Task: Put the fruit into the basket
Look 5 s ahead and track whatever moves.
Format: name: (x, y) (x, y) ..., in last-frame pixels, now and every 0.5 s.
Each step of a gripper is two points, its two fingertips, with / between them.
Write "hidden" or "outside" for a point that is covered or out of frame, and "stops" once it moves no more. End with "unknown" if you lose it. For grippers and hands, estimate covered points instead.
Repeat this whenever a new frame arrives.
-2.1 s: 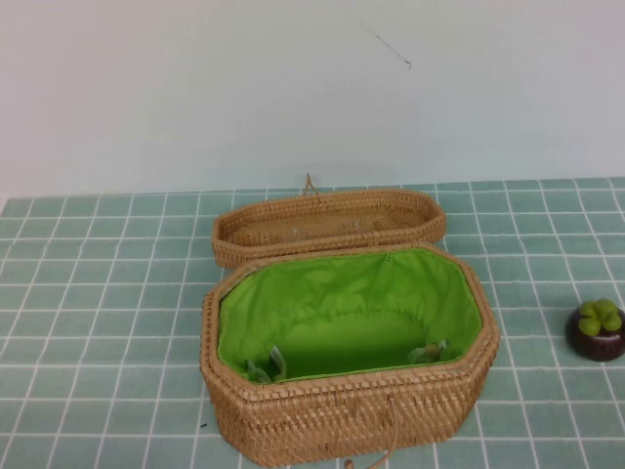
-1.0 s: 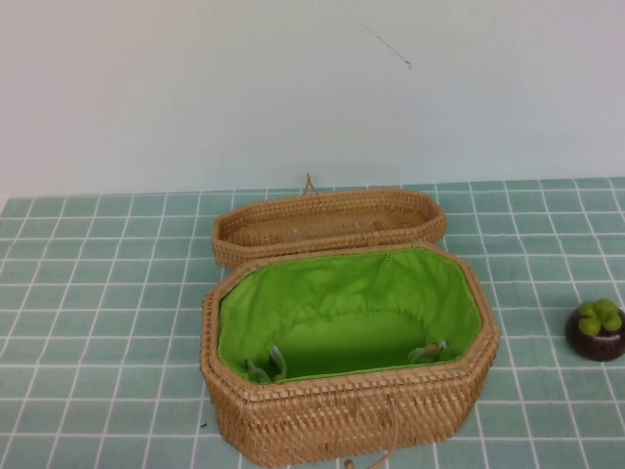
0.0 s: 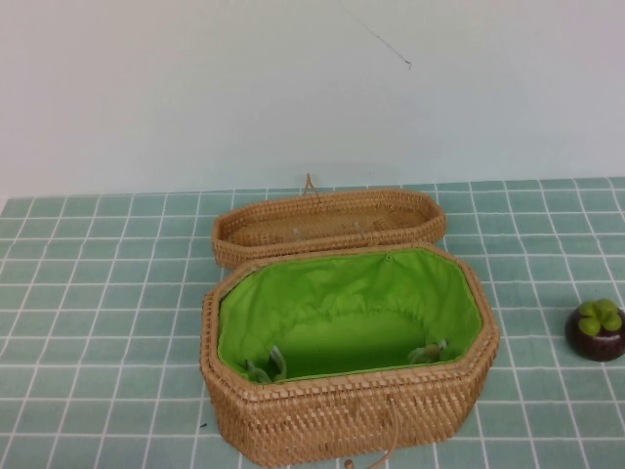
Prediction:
black robot gripper: outside outside outside outside outside outside outside outside (569, 319)/(623, 303) (569, 332)/(623, 315) (571, 346)/(623, 328)

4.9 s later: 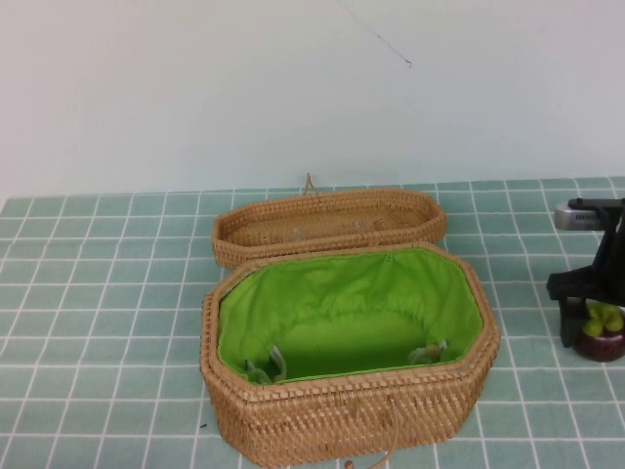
purple mangosteen: (600, 331) (610, 332) (538, 153) (348, 235) (330, 325) (329, 341) (339, 340) stops
black robot gripper: (568, 345)/(623, 327) (581, 349)/(623, 331) (507, 170)/(572, 166) (317, 257)/(377, 239) (303, 348)/(365, 327) (304, 351)/(369, 327) (301, 286)/(358, 278) (304, 190)/(350, 203) outside outside outside

